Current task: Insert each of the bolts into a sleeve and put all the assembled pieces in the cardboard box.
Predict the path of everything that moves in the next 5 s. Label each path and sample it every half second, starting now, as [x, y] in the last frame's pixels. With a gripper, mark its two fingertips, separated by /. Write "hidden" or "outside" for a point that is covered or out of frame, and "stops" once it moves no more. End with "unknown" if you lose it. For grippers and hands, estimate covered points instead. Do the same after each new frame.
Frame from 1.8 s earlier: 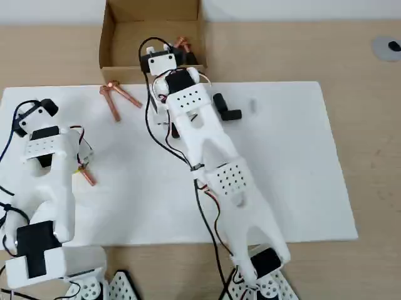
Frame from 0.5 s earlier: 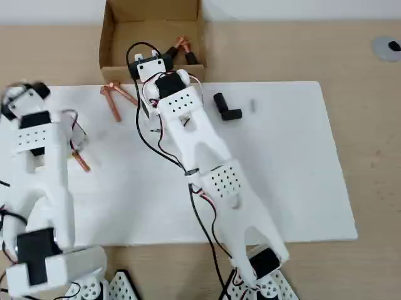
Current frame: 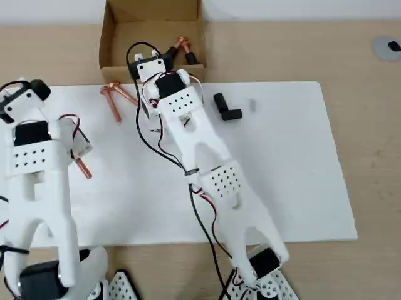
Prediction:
copper bolt: [79, 162] [79, 168] [78, 165] [78, 165] [78, 165] [78, 165] [78, 165] [78, 165] [75, 158] [63, 133] [50, 107]
left gripper: [71, 159]/[80, 154] [71, 164]/[80, 159] [71, 161]/[80, 156] [71, 161]/[80, 156] [71, 161]/[80, 156] [71, 161]/[80, 156] [71, 161]/[80, 156] [71, 161]/[80, 156] [68, 154]/[77, 149] [55, 130]/[68, 124] [43, 105]/[59, 99]
right gripper: [158, 130]/[187, 121] [159, 134]/[188, 124] [167, 136]/[194, 125] [167, 134]/[194, 124] [166, 133]/[193, 123] [166, 134]/[192, 124] [167, 135]/[187, 126] [166, 127]/[178, 123] [167, 118]/[180, 114] [171, 129]/[185, 122] [175, 139]/[189, 130]

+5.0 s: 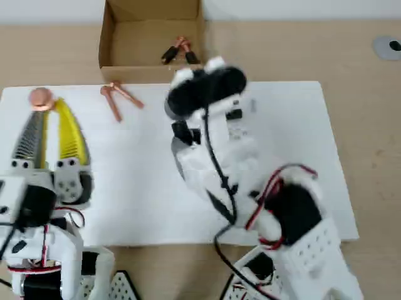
copper bolt: [50, 107] [81, 107] [128, 107] [140, 134] [138, 147] [138, 147] [139, 145] [141, 143] [143, 142] [147, 140] [149, 140]
black sleeve: [182, 132] [174, 138] [155, 160] [150, 167] [151, 167] [155, 161] stops
left gripper: [43, 105]/[59, 99] [72, 106]/[89, 100] [121, 104]/[136, 101] [133, 130]/[148, 129] [130, 143]/[145, 142] [130, 143]/[145, 142] [131, 140]/[147, 138] [133, 137]/[149, 136] [136, 136]/[151, 135] [139, 134]/[154, 133] [141, 134]/[156, 133]
right gripper: [175, 139]/[189, 130] [168, 143]/[181, 132] [150, 169]/[159, 150] [146, 177]/[155, 156] [146, 175]/[155, 157] [149, 169]/[160, 153] [150, 168]/[162, 152] stops

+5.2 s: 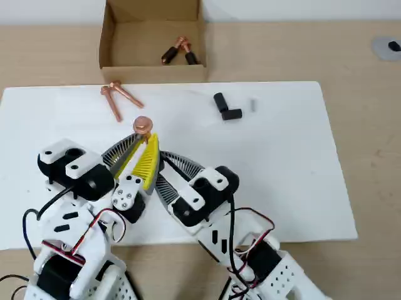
copper bolt: [149, 141] [154, 152] [159, 160] [171, 80] hidden [164, 11] hidden [159, 40] [169, 46] [177, 51] [178, 52]
black sleeve: [157, 161] [157, 163] [159, 162] [172, 83] hidden hidden hidden [153, 46] [163, 51] [172, 55] [174, 56]
copper bolt in black sleeve: [174, 51] [174, 51] [174, 51] [174, 51] hidden hidden hidden hidden [182, 58] stops
left gripper: [141, 134]/[156, 133] [126, 134]/[152, 137] [98, 133]/[132, 138] [70, 125]/[108, 126] [75, 120]/[112, 123] [84, 118]/[120, 121] [85, 121]/[120, 125] [73, 123]/[107, 123] [75, 105]/[103, 99] [83, 90]/[105, 76] [90, 91]/[109, 74]
right gripper: [153, 170]/[163, 152] [151, 168]/[162, 152] [151, 165]/[164, 151] [162, 83]/[181, 70] outside [159, 15]/[172, 11] [157, 16]/[179, 5] [162, 14]/[190, 2] [193, 39]/[219, 30] [225, 73]/[252, 68] [233, 89]/[261, 86]

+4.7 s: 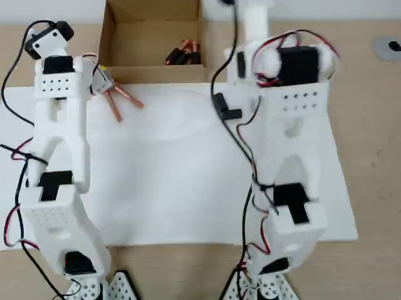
copper bolt: [111, 103] [111, 103] [111, 103] [111, 103] [108, 110] [107, 122] [107, 133] [105, 142] [102, 149] [100, 154] [101, 154]
left gripper: [85, 88]/[105, 70] [93, 93]/[111, 76] [98, 97]/[116, 81] [101, 98]/[116, 86] [101, 101]/[110, 97] [99, 114]/[109, 110] [98, 127]/[108, 122] [95, 136]/[105, 131] [91, 143]/[101, 137] [88, 149]/[97, 142] [88, 149]/[98, 142]
right gripper: [235, 84]/[263, 81] [231, 93]/[260, 89] [229, 97]/[258, 94] [228, 98]/[258, 94] [227, 102]/[256, 97] [225, 111]/[252, 101] [224, 120]/[248, 104] [225, 122]/[245, 103] [229, 120]/[243, 98] [231, 117]/[240, 93] [229, 112]/[235, 90]

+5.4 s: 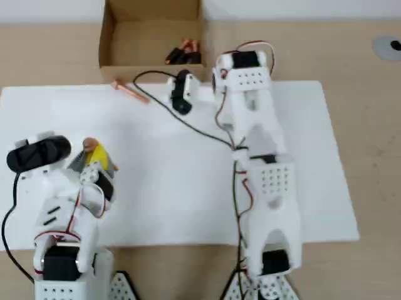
right gripper: [229, 112]/[235, 91] [231, 112]/[235, 97] [233, 109]/[238, 96] [229, 102]/[241, 91] [233, 109]/[254, 98] [241, 118]/[265, 102] [247, 123]/[271, 103] [247, 123]/[269, 105] [249, 122]/[264, 109] [251, 121]/[262, 110] [252, 114]/[263, 104]

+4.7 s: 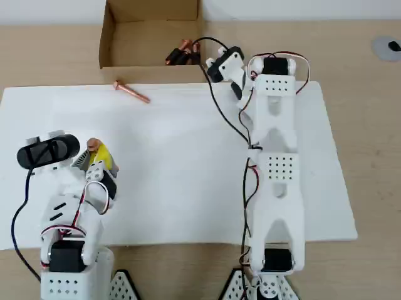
copper bolt: [103, 155] [103, 155] [101, 151] [88, 141] [96, 158] [99, 156] [114, 143] [119, 147] [122, 156] [123, 159] [123, 160]
black sleeve: hidden hidden hidden hidden [225, 132] [165, 161] [140, 183] [139, 184] [141, 182] [145, 176] [145, 176]
left gripper: [90, 149]/[101, 142] [91, 148]/[102, 142] [88, 143]/[100, 137] [73, 130]/[88, 127] [81, 148]/[97, 145] [85, 149]/[102, 146] [100, 138]/[119, 136] [103, 141]/[122, 137] [108, 148]/[125, 145] [108, 150]/[125, 148] [108, 152]/[125, 150]
right gripper: [252, 120]/[262, 110] [252, 110]/[263, 100] [248, 106]/[260, 97] [231, 127]/[244, 118] [218, 138]/[233, 131] [158, 166]/[171, 153] [133, 190]/[143, 172] [132, 191]/[142, 173] [134, 189]/[145, 172] [138, 183]/[150, 167] [138, 183]/[150, 167]

